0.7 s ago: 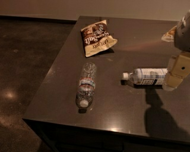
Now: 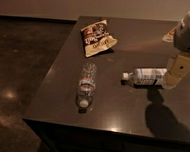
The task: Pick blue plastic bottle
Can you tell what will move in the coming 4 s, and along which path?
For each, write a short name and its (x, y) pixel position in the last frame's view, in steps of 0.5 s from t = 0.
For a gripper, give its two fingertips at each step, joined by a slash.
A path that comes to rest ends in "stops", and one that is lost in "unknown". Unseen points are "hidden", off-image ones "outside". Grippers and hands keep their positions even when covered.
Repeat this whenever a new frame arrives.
blue-labelled plastic tea bottle: (150, 77) (150, 77) (150, 77) (150, 77) (150, 77) (149, 77) (145, 73) (142, 66) (140, 56)
robot gripper: (164, 39)/(167, 88) (160, 45)/(163, 89) (157, 51)/(160, 91) (154, 56)/(157, 93) (152, 62)/(154, 94) (150, 70)/(152, 87) (147, 67)/(148, 81) (144, 59)/(146, 74) (143, 50)/(144, 65)

